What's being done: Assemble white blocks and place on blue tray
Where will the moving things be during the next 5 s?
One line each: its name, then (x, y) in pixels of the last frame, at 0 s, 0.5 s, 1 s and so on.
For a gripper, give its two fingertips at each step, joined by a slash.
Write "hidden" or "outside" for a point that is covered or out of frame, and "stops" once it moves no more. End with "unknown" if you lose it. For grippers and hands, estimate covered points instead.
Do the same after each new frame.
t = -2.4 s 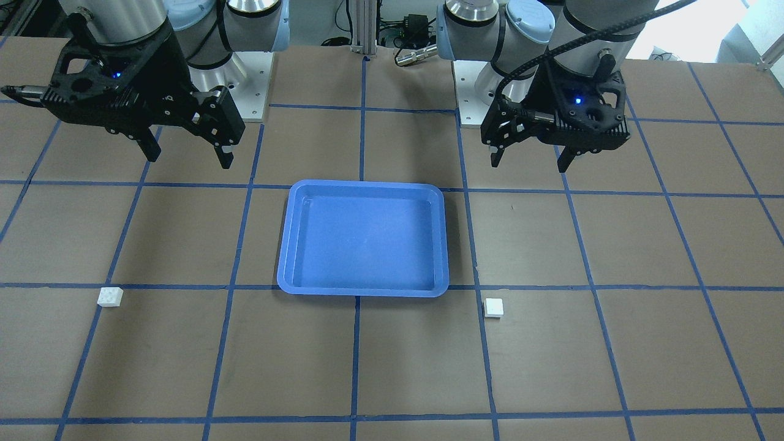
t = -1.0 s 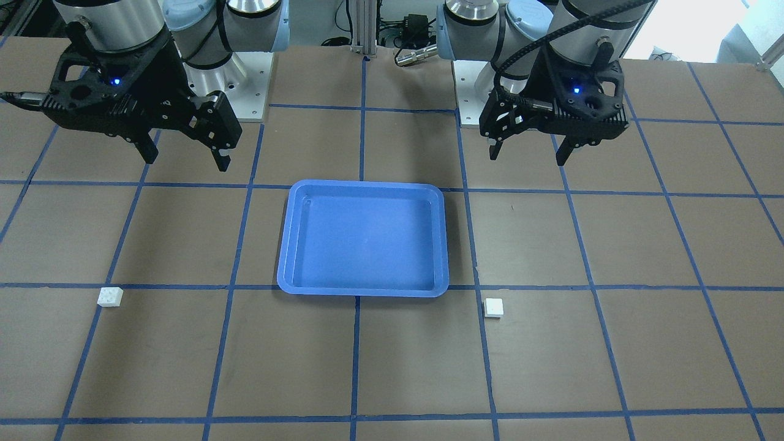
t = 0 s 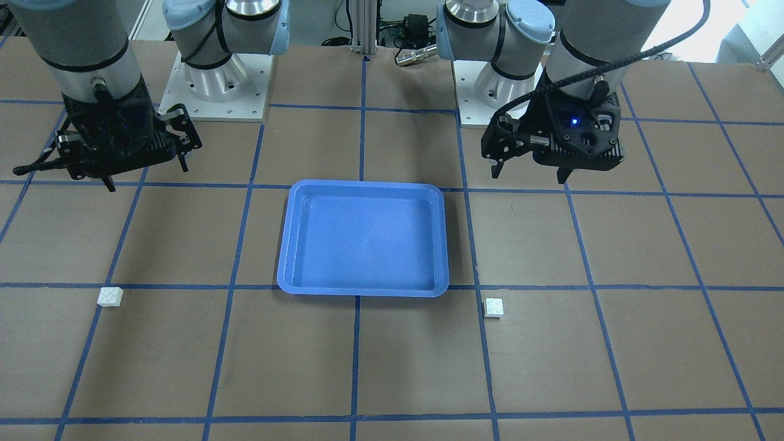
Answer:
small white block: (110, 296) (110, 296) (110, 296) (110, 296) (110, 296) (110, 296) (110, 296) (110, 296) (115, 290) (125, 276) (134, 262)
small white block: (492, 307) (492, 307) (492, 307) (493, 308) (494, 309) (496, 310) (460, 287) (408, 256) (382, 246) hidden hidden
robot's left gripper: (555, 179)/(496, 174) (545, 246)/(491, 240) (523, 306)/(475, 300) (515, 312)/(471, 305) (514, 305)/(481, 302) (504, 308)/(486, 306) (490, 295)/(473, 293) (419, 260)/(401, 259) (377, 238)/(360, 239) stops
robot's right gripper: (184, 168)/(117, 186) (152, 191)/(96, 212) (115, 209)/(70, 243) (96, 238)/(62, 279) (87, 272)/(60, 315) (98, 274)/(81, 315) (103, 270)/(89, 312) (109, 270)/(96, 312) (112, 278)/(104, 305) (105, 281)/(100, 297) (113, 259)/(109, 276)

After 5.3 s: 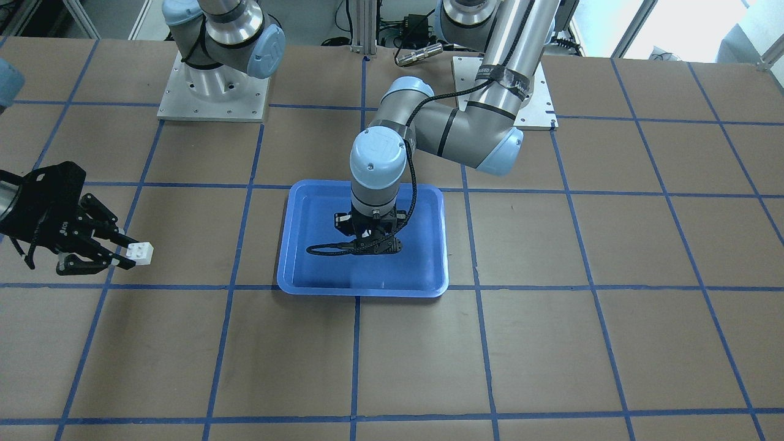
small white block: (140, 254) (206, 244) (265, 240) (292, 241) (309, 244) (322, 246) (331, 248) (339, 246) (344, 244) stops
robot's left gripper: (377, 237)/(361, 237) (388, 241)/(353, 241) (410, 245)/(369, 245) (396, 242)/(376, 242) (376, 243)/(376, 243) (371, 242)/(371, 242) stops
robot's right gripper: (138, 247)/(134, 264) (200, 238)/(200, 255) (259, 234)/(261, 249) (310, 234)/(316, 247) (310, 236)/(315, 249) (313, 245)/(317, 258) (324, 245)/(328, 258) (332, 241)/(337, 254) (334, 240)/(339, 252) (337, 237)/(342, 250) (338, 233)/(344, 251)

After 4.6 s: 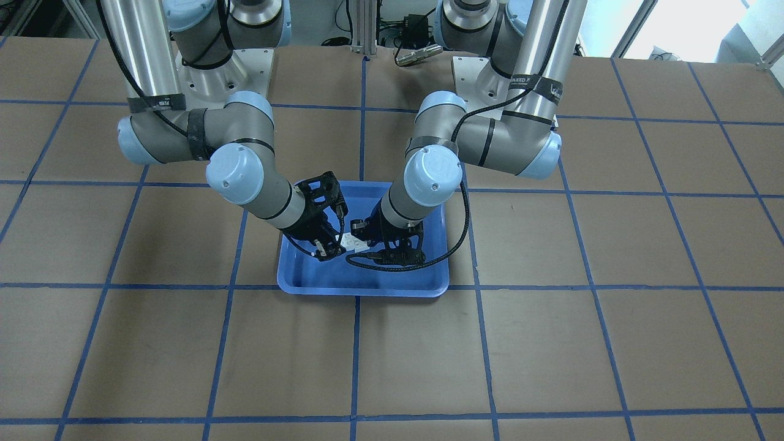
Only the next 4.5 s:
robot's left gripper: (370, 242)/(370, 242) (370, 242)/(369, 242) (370, 241)/(370, 241) (387, 249)/(387, 249) (440, 242)/(440, 242) (489, 211)/(489, 211) (532, 185)/(532, 185) (547, 170)/(547, 170) (555, 161)/(545, 160) (582, 184)/(528, 179)
robot's right gripper: (338, 237)/(342, 250) (336, 229)/(344, 254) (329, 227)/(340, 262) (292, 215)/(298, 258) (216, 160)/(210, 212) (178, 116)/(143, 164) (205, 95)/(145, 120) (235, 131)/(172, 141) (226, 158)/(161, 162) (223, 164)/(157, 167)

